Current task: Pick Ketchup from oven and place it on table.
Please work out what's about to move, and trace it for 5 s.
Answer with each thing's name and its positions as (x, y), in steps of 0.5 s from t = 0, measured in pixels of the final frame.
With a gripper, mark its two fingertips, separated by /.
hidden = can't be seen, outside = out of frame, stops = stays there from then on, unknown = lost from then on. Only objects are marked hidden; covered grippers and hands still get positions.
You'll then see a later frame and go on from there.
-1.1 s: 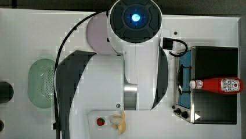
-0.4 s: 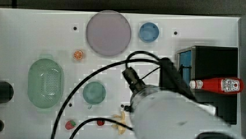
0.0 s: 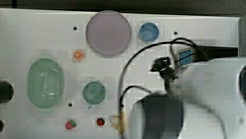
red ketchup bottle: hidden (218, 85) (218, 85) (217, 85) (217, 85) (203, 75) (175, 60) hidden hidden hidden hidden
gripper: (171, 95)/(161, 70) (211, 97)/(211, 75) (237, 103)/(240, 82) (231, 99)/(234, 79) (223, 96)/(224, 79) (219, 94)/(219, 79) (185, 66)/(179, 48) (138, 66)/(128, 54) (136, 81)/(128, 72) (138, 82)/(129, 70) (136, 65)/(126, 51)

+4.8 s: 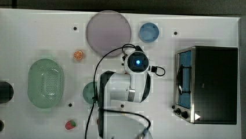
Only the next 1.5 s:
gripper: (138, 76)/(128, 62) (136, 47)/(120, 28) (153, 65)/(136, 43) (140, 73)/(123, 51)

